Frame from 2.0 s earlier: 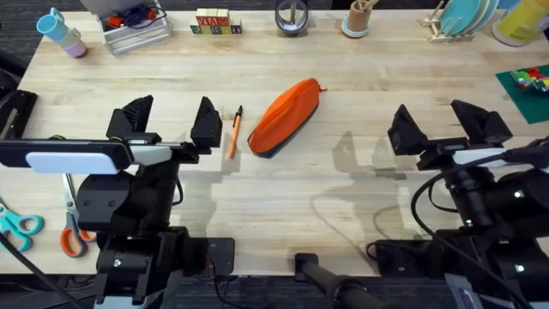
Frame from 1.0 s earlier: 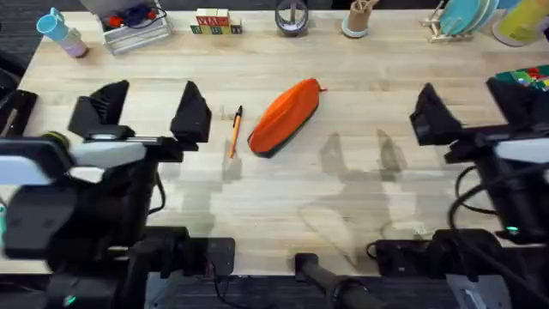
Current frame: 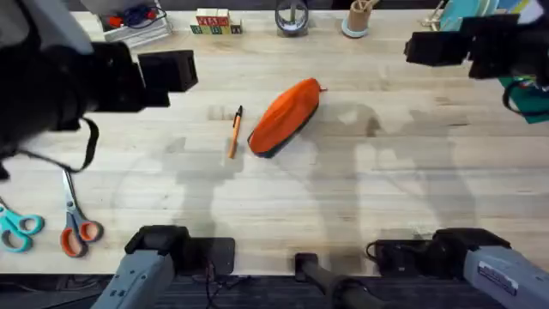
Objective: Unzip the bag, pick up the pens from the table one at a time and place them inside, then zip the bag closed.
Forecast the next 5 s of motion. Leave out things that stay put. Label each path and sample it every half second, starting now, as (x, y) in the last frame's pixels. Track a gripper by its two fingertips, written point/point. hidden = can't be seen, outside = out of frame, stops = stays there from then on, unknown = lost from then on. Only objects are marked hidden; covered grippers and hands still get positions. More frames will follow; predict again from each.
robot's left gripper: (114, 64)/(177, 62) (137, 72)/(192, 70) (159, 84)/(209, 90) (191, 89)/(234, 102) (226, 103)/(263, 126) (235, 114)/(268, 130) (245, 125)/(266, 135) (259, 131)/(260, 131) stops
robot's right gripper: (411, 45)/(459, 44) (402, 48)/(448, 48) (402, 48)/(448, 48) (402, 48)/(448, 48) (402, 48)/(448, 48) (403, 48)/(448, 48) (403, 48)/(448, 48) (403, 48)/(448, 48) (403, 48)/(448, 48) (402, 56)/(449, 42) (402, 58)/(449, 39)

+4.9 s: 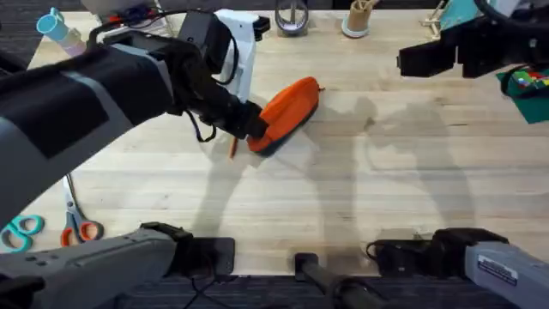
robot's right gripper: (402, 57)/(449, 40) (402, 51)/(448, 15) (375, 56)/(401, 7) (394, 32)/outside (394, 38)/(403, 1) (384, 49)/(389, 20) (363, 55)/(369, 26) (350, 64)/(357, 39) (346, 65)/(353, 39) (341, 67)/(348, 43) (335, 56)/(340, 37)

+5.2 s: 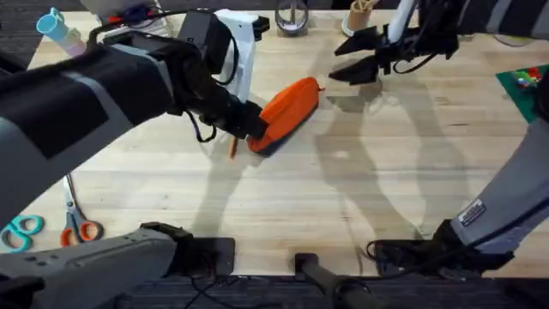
robot's right gripper: (331, 72)/(336, 52) (322, 97)/(323, 70) (323, 107)/(320, 78) (321, 103)/(319, 73) (320, 103)/(318, 73) (318, 98)/(316, 75) (317, 86)/(317, 86) (317, 86)/(317, 86) (317, 81)/(317, 81) (319, 67)/(319, 67) (315, 60)/(315, 60)

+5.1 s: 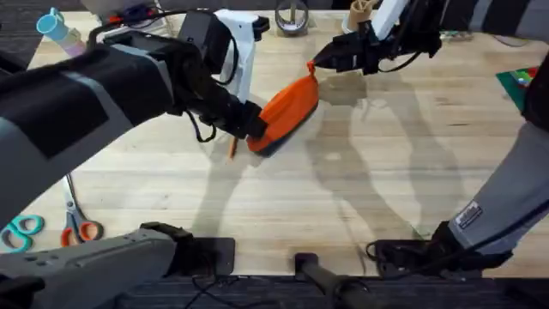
robot's right gripper: (315, 59)/(315, 59) (305, 65)/(305, 65) (285, 79)/(285, 79) (274, 87)/(274, 87) (274, 90)/(273, 84) (277, 96)/(271, 79) (290, 82)/(289, 73) (313, 56)/(325, 43) (337, 68)/(358, 50) (346, 76)/(371, 59) (337, 82)/(361, 63)

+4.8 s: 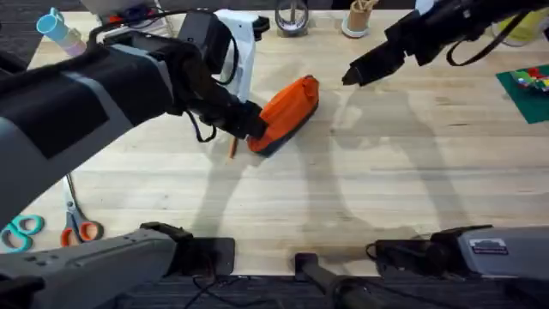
robot's right gripper: (345, 77)/(370, 60) (325, 94)/(348, 74) (310, 91)/(336, 72) (303, 88)/(329, 71) (299, 96)/(323, 81) (304, 93)/(316, 86) (310, 89)/(310, 89) (310, 89)/(310, 89) (312, 82)/(312, 82) (311, 81)/(311, 81) (293, 93)/(293, 93)

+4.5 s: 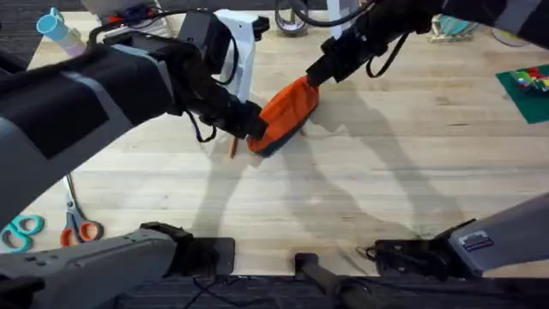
robot's right gripper: (311, 81)/(311, 81) (293, 93)/(293, 93) (276, 107)/(276, 107) (276, 108)/(276, 108) (283, 94)/(283, 94) (310, 59)/(310, 59) (315, 72)/(325, 61) (311, 85)/(337, 50) (311, 94)/(322, 51) (296, 92)/(300, 50) (283, 73)/(294, 32)

